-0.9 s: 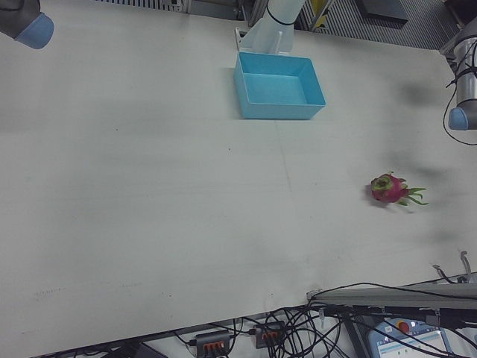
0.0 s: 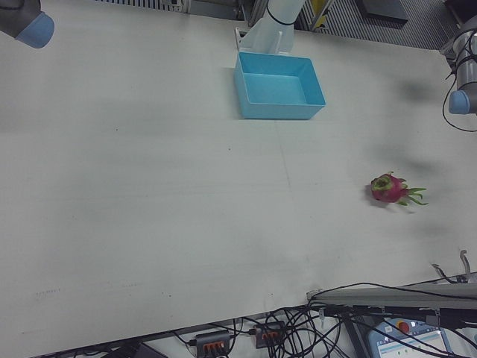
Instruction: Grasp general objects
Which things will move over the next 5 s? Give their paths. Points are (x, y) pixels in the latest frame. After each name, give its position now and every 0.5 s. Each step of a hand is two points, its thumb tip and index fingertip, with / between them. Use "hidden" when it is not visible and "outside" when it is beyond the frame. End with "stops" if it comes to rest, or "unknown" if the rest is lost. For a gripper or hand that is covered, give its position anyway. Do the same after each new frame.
pink dragon fruit: (393, 189) (393, 189) (393, 189) (393, 189) (393, 189) (393, 190) (392, 192) (393, 190) (394, 186) (391, 177) (368, 148)
white five-fingered robot hand: outside outside outside (392, 160)/(406, 208) (380, 163)/(389, 208) (375, 166)/(381, 209) (379, 169)/(386, 212) (380, 170)/(391, 211) (378, 167)/(396, 203) (374, 160)/(393, 193) (355, 130)/(364, 165)

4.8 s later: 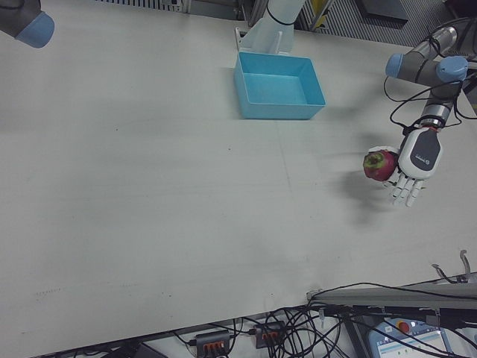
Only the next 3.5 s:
pink dragon fruit: (385, 168) (341, 118) (297, 68) (294, 59) (301, 56) (299, 59) (282, 73) (265, 87)
white five-fingered robot hand: (369, 151)/(384, 186) (333, 99)/(334, 134) (298, 48)/(284, 82) (297, 39)/(280, 71) (304, 37)/(287, 68) (308, 33)/(288, 66) (307, 31)/(281, 69) (306, 29)/(273, 72)

